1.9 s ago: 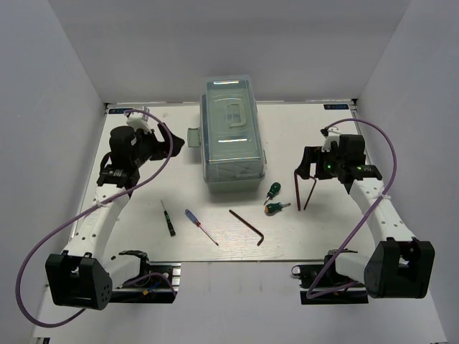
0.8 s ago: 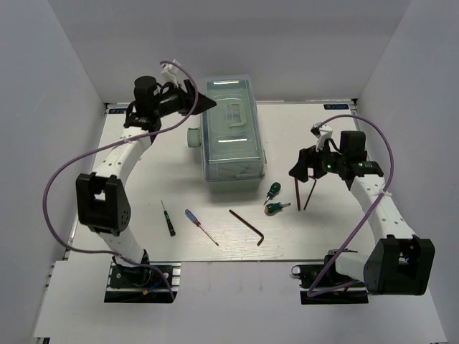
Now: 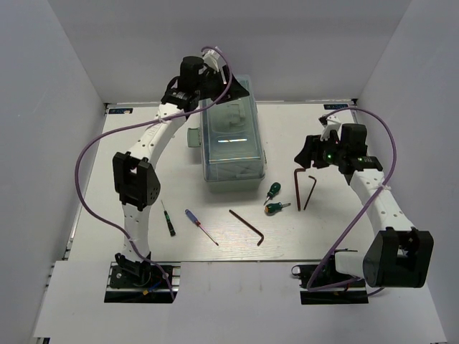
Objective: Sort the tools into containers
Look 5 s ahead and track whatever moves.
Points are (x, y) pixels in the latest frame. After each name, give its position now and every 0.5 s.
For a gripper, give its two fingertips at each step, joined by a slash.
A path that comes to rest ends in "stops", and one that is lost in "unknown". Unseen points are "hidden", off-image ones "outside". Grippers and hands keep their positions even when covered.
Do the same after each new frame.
green toolbox with clear lid: (231, 135) (231, 135) (231, 135) (230, 135) (230, 135) (231, 133) (233, 130) (234, 129) (235, 128) (237, 127) (239, 126)
robot's left gripper: (239, 97)/(249, 94) (238, 110)/(249, 106) (237, 112)/(249, 110) (239, 114)/(250, 112) (240, 114)/(251, 112) (244, 112)/(254, 108) (247, 110)/(255, 107) (248, 110)/(255, 107) (249, 109)/(255, 105) stops
robot's right gripper: (296, 158)/(308, 156) (280, 136)/(286, 138) (257, 130)/(264, 131) (251, 133)/(259, 134) (251, 133)/(257, 134) (252, 134)/(257, 135) (251, 134)/(256, 135) (252, 133)/(256, 135) (252, 133)/(257, 135) (252, 134)/(257, 135) (255, 133)/(261, 135)

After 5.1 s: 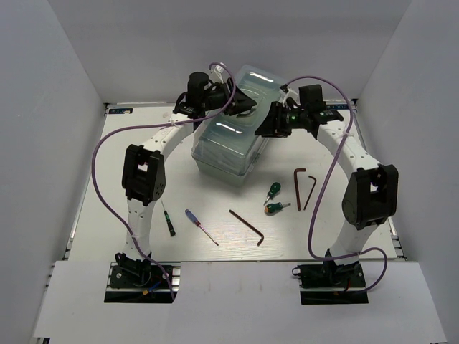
green toolbox with clear lid: (239, 125) (239, 125) (239, 125) (239, 126) (238, 125) (241, 128) (249, 129) (254, 128) (256, 130) (258, 134) (259, 134)
stubby green screwdriver: (273, 192) (273, 192) (273, 192) (273, 192) (273, 192) (273, 192) (273, 192) (274, 193) (279, 197) stops
robot's left gripper: (253, 108)/(257, 104) (254, 109)/(257, 105) (254, 109)/(257, 105) (254, 110)/(257, 106) (254, 109)/(257, 106) (243, 103)/(251, 98) (177, 102)/(187, 96) (193, 136)/(204, 131) (197, 144)/(207, 138) (205, 154)/(211, 150) (213, 147)/(214, 146)
robot's right gripper: (256, 133)/(262, 134) (266, 126)/(271, 129) (264, 105)/(269, 108) (260, 103)/(265, 107) (251, 105)/(255, 109) (253, 107)/(254, 108) (266, 109)/(267, 110) (277, 102)/(277, 103) (279, 103)/(278, 104) (281, 105)/(281, 106) (281, 106)/(281, 107)

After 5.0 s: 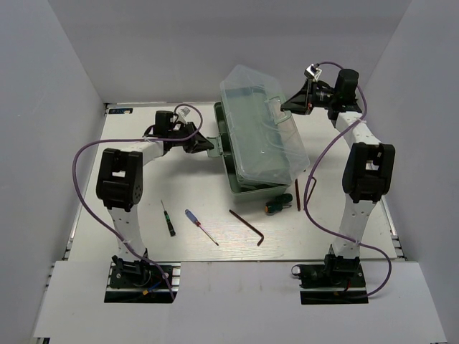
green toolbox with clear lid: (259, 134) (253, 128) (255, 127) (252, 129) (243, 133) stops
thin brown hex key: (311, 192) (311, 192) (311, 192) (311, 192) (311, 192) (311, 192) (311, 192) (311, 192) (314, 193) (320, 181) (329, 135)
robot's left gripper: (212, 147)/(214, 146) (203, 133)/(204, 132) (187, 137)/(188, 135) (180, 139)/(181, 138) (171, 135)/(172, 134) (171, 132)/(172, 131) (168, 126)/(172, 115) (165, 126)/(173, 118) (171, 135)/(183, 130) (185, 150)/(199, 149) (199, 176)/(214, 178)
robot's right gripper: (281, 106)/(281, 107) (287, 103)/(287, 104) (306, 116)/(307, 116) (302, 125)/(303, 125) (302, 128)/(310, 129) (312, 135)/(322, 135) (321, 160)/(331, 160) (309, 181)/(320, 183) (314, 186)/(318, 187) (326, 186)/(326, 186) (335, 142)/(335, 142)

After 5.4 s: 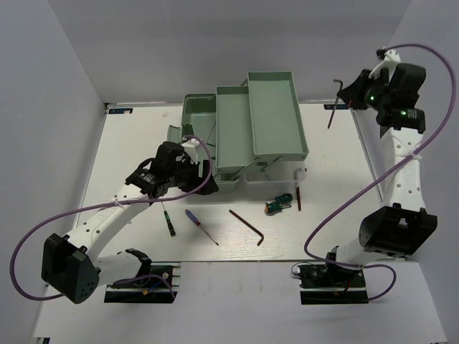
thin brown hex key: (335, 102) (297, 109) (253, 126) (209, 143) hidden hidden (210, 172) stops
long brown hex key: (248, 226) (248, 226) (248, 226) (248, 226) (248, 226) (248, 226) (248, 226) (248, 226) (248, 226) (246, 228) (235, 236)
robot's left gripper: (202, 185)/(218, 188) (209, 187)/(224, 191) (204, 191)/(220, 194) (207, 195)/(224, 197) (212, 197)/(229, 199) (229, 196)/(230, 196) (238, 215)/(246, 214) (242, 225)/(252, 222) (241, 226)/(253, 222) (241, 226)/(250, 223) (229, 235)/(233, 234)
robot's right gripper: (339, 93)/(339, 93) (274, 82)/(274, 82) (211, 114)/(211, 114) (200, 135)/(200, 135) (203, 139)/(205, 137) (230, 117)/(230, 117) (279, 141)/(287, 138) (297, 148)/(305, 146) (298, 150)/(306, 148) (300, 152)/(308, 150) (305, 153)/(312, 151)

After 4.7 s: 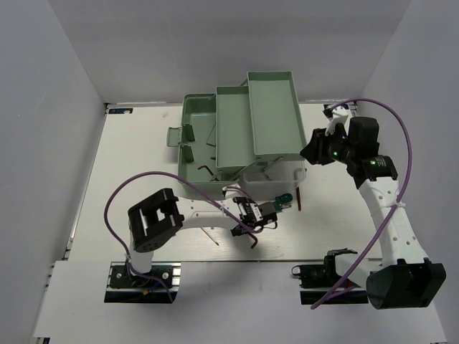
long brown hex key: (245, 229) (230, 240) (228, 241) (229, 233) (226, 216) (206, 188) (199, 166) (208, 158) stops
robot's left gripper: (236, 230)/(243, 227) (226, 237)/(227, 237) (226, 236)/(226, 236) (228, 227)/(228, 227) (222, 210)/(222, 210) (198, 183)/(198, 183) (194, 146)/(194, 146) (194, 139)/(209, 135) (180, 142)/(198, 136) (167, 164)/(186, 156) (164, 169)/(182, 159)
robot's right gripper: (302, 152)/(309, 150) (305, 154)/(312, 153) (306, 155)/(314, 154) (318, 155)/(327, 155) (324, 155)/(333, 155) (328, 165)/(337, 165) (314, 204)/(321, 204) (305, 207)/(312, 208) (300, 197)/(306, 199) (298, 194)/(305, 196) (299, 194)/(304, 195)

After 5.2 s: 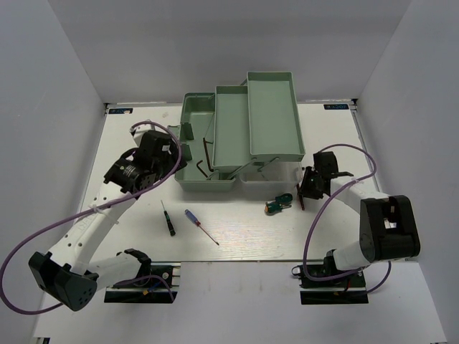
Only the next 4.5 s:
thick brown hex key: (299, 187) (309, 188) (314, 189) (317, 188) (304, 152) (275, 94) (225, 104) (202, 140) (208, 146) (204, 159)
robot's left gripper: (164, 170)/(182, 160) (163, 171)/(180, 161) (163, 171)/(180, 161) (162, 173)/(180, 164) (166, 202)/(184, 194) (166, 213)/(182, 203) (161, 223)/(176, 211) (159, 225)/(172, 214) stops
robot's right gripper: (300, 193)/(305, 195) (310, 195)/(312, 196) (311, 191)/(319, 193) (317, 185)/(317, 185) (341, 144)/(341, 144) (312, 63)/(312, 63) (199, 114)/(199, 114) (200, 136)/(200, 136) (200, 140)/(200, 140) (201, 139)/(205, 138)

